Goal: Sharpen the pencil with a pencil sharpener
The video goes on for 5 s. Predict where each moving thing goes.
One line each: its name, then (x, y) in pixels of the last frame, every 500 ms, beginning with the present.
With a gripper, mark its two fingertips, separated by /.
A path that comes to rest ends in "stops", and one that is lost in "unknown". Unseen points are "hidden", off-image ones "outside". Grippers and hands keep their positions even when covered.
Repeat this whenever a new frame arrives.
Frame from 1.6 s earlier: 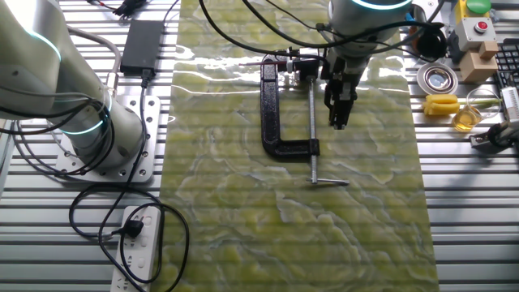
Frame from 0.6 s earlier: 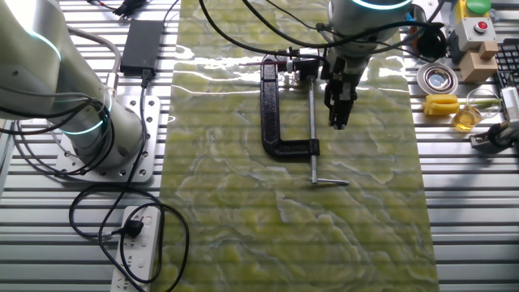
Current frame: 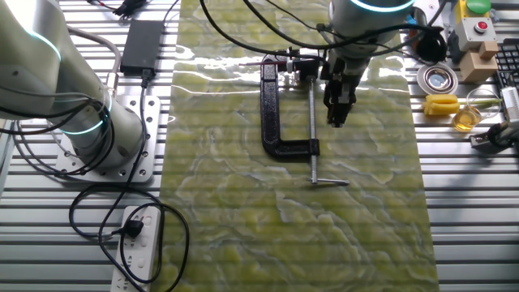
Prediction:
small wooden cube: (337, 122) (340, 113) (343, 105) (344, 105) (346, 105) stops
black robot gripper: (331, 123)/(342, 123) (333, 115)/(347, 116) (334, 109)/(351, 109) (335, 109)/(352, 109) (336, 109)/(354, 109) (339, 110)/(357, 110) (340, 110)/(358, 109) (343, 106)/(362, 105) (356, 84)/(374, 83) (358, 56)/(376, 54) (353, 43)/(369, 41)

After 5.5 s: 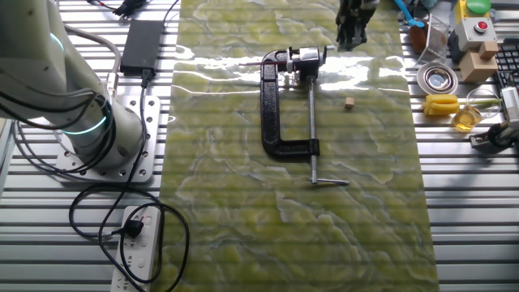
black robot gripper: (348, 45)/(364, 42) (346, 48)/(362, 44) (347, 48)/(363, 44) (349, 48)/(366, 44) (346, 49)/(362, 45) (344, 49)/(360, 45) (341, 49)/(357, 45) (338, 49)/(354, 45) stops

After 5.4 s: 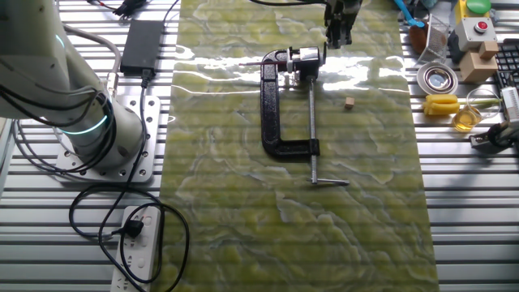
black robot gripper: (335, 47)/(349, 43) (335, 47)/(350, 43) (335, 48)/(350, 44) (335, 51)/(349, 47) (335, 54)/(349, 50) (334, 57)/(349, 54) (334, 60)/(349, 57) (334, 63)/(348, 60) (334, 64)/(348, 60) (333, 66)/(347, 63) (334, 69)/(347, 67)

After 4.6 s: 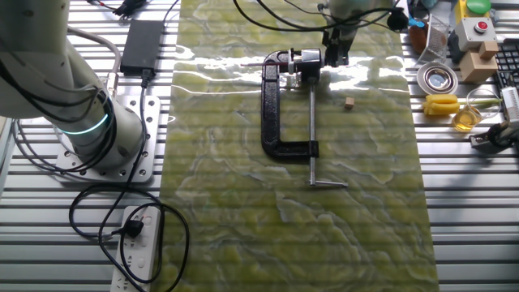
black robot gripper: (333, 67)/(346, 63) (334, 70)/(348, 68) (335, 72)/(349, 70) (335, 75)/(349, 73) (335, 79)/(349, 77) (336, 80)/(350, 78) (337, 80)/(352, 78) (338, 77)/(354, 74) (341, 67)/(358, 64) (344, 54)/(359, 51) (344, 51)/(360, 47)

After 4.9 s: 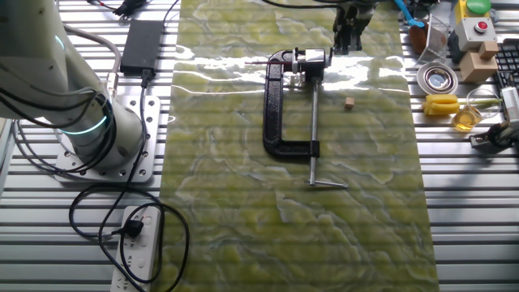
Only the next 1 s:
black robot gripper: (344, 54)/(359, 49) (346, 43)/(363, 38) (344, 27)/(361, 23)

